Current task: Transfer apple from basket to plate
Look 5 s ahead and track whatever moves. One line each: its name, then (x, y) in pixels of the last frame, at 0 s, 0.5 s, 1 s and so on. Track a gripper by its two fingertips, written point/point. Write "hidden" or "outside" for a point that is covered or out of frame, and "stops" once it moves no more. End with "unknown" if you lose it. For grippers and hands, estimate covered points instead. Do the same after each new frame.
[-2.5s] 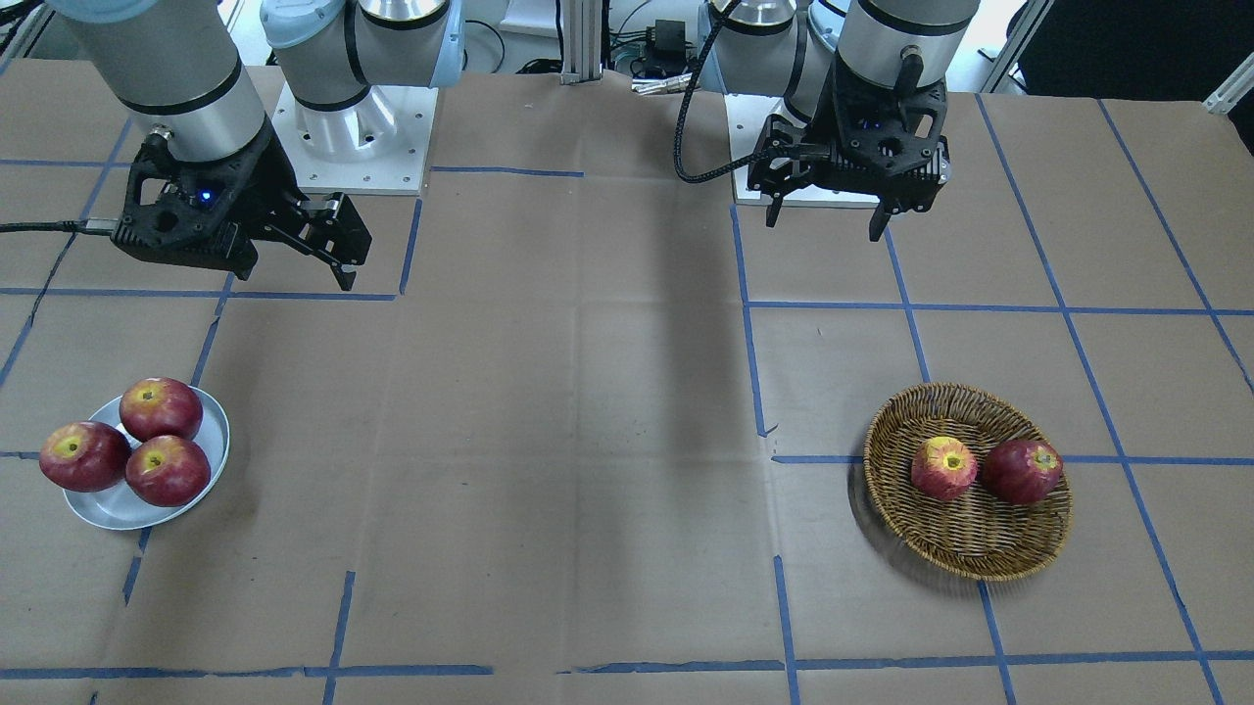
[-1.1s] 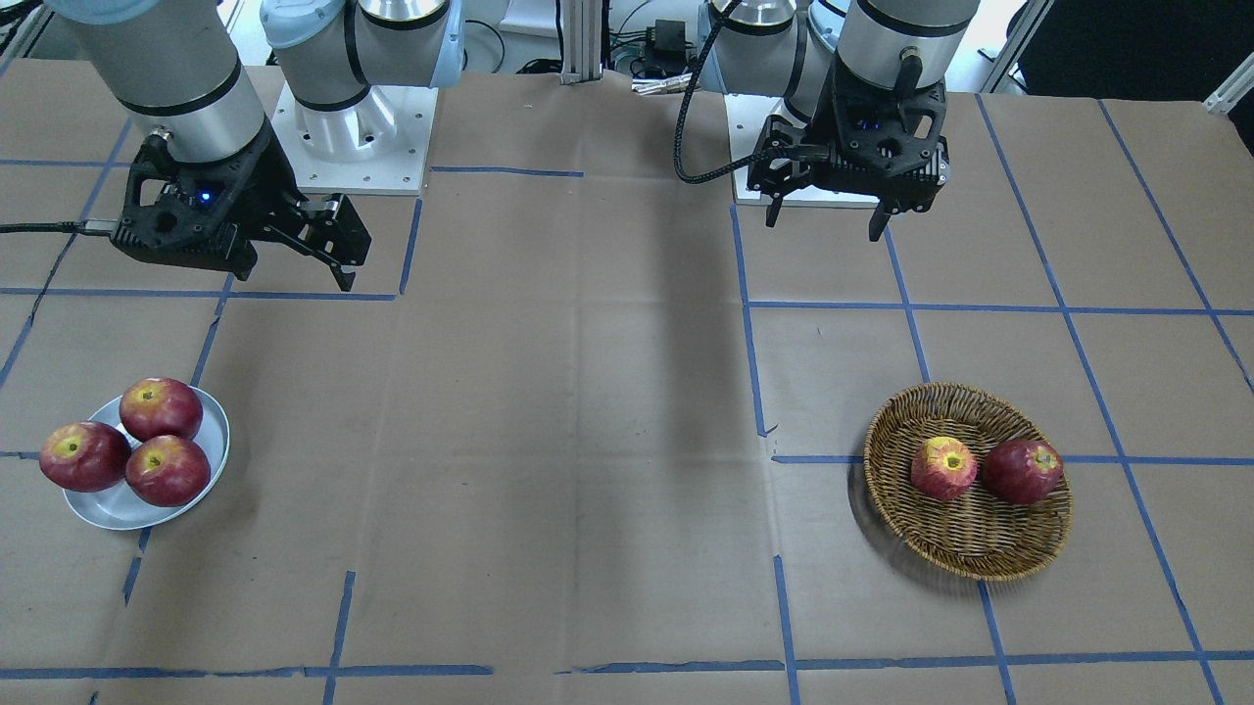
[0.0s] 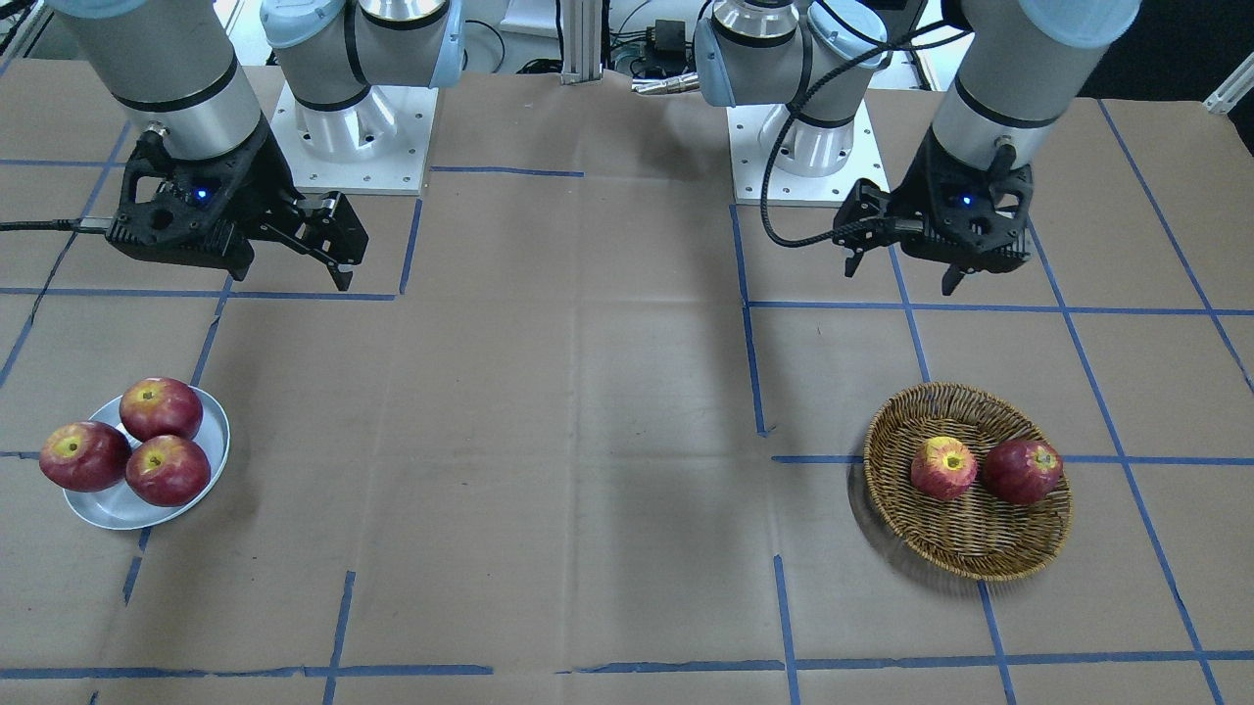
red-yellow apple: (944, 468) (944, 468) (944, 468) (944, 468) (944, 468) (940, 469) (924, 473) (876, 473) (755, 464) (635, 454) (597, 455)
robot's left gripper: (935, 285)/(847, 268) (995, 370)/(912, 354) (1005, 455)/(926, 441) (1001, 477)/(925, 464) (998, 476)/(927, 465) (983, 473)/(917, 463) (958, 473)/(918, 467) (893, 470)/(850, 468) (740, 444)/(697, 446) (623, 453)/(582, 455) (588, 459)/(547, 461)

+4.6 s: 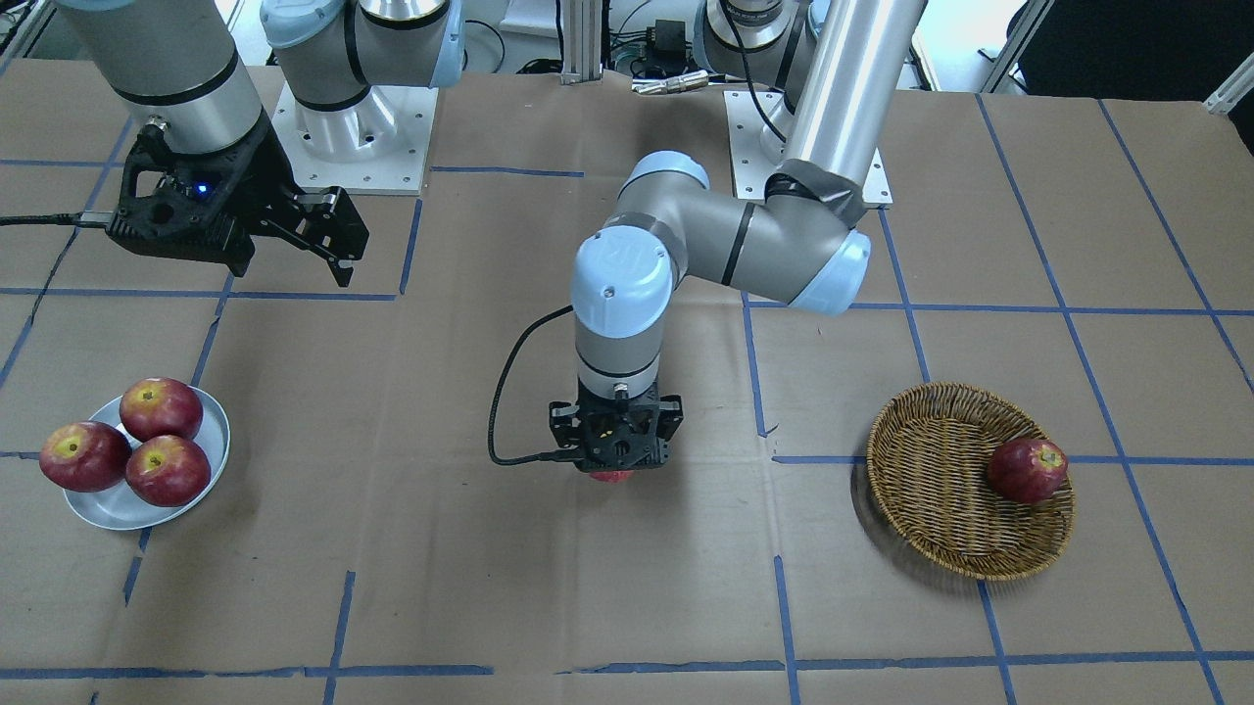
red-yellow apple: (611, 452) (594, 456) (576, 459) (562, 462) (562, 462) (562, 462) (562, 462) (562, 462) (562, 462) (562, 462) (546, 460)
robot's left gripper: (608, 457)/(567, 460) (588, 458)/(546, 460) (599, 451)/(535, 454) (646, 391)/(566, 391) (775, 277)/(684, 272) (866, 212)/(772, 206) (865, 203)/(773, 196) (867, 219)/(775, 212) (868, 236)/(776, 229) (868, 258)/(775, 251) (875, 268)/(779, 261)
robot's right gripper: (343, 278)/(249, 268) (343, 278)/(249, 268) (340, 277)/(244, 268) (335, 275)/(239, 265) (339, 273)/(243, 264) (401, 301)/(305, 294) (559, 387)/(471, 381) (596, 442)/(518, 438) (594, 465)/(521, 462) (589, 473)/(530, 471) (575, 479)/(535, 477)

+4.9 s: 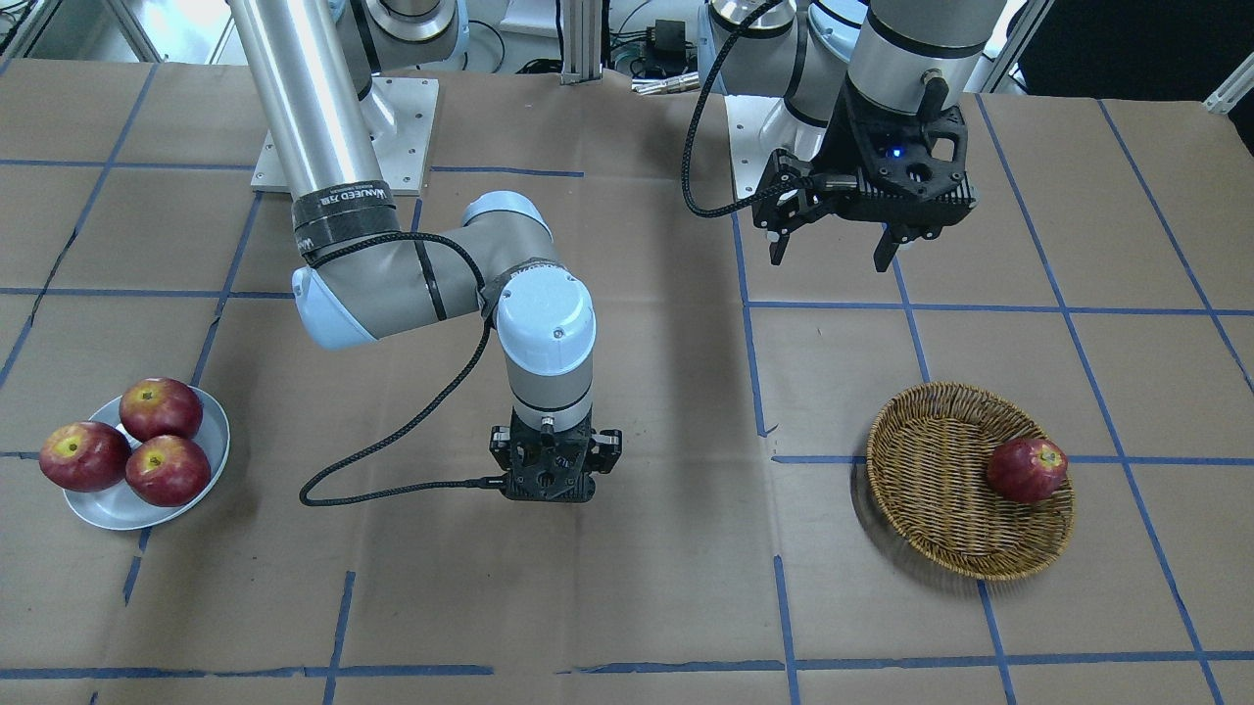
red-yellow apple: (562, 462) (497, 455) (302, 433) (124, 417) (80, 431) (92, 430) (104, 429) stops
robot's right gripper: (577, 477)/(538, 476) (536, 468)/(493, 467) (336, 430)/(285, 432) (153, 418)/(98, 428) (117, 434)/(67, 445) (124, 440)/(77, 450) (138, 438)/(93, 449) (139, 435)/(83, 448) (115, 433)/(22, 453) (112, 381)/(4, 399) (253, 294)/(149, 297)

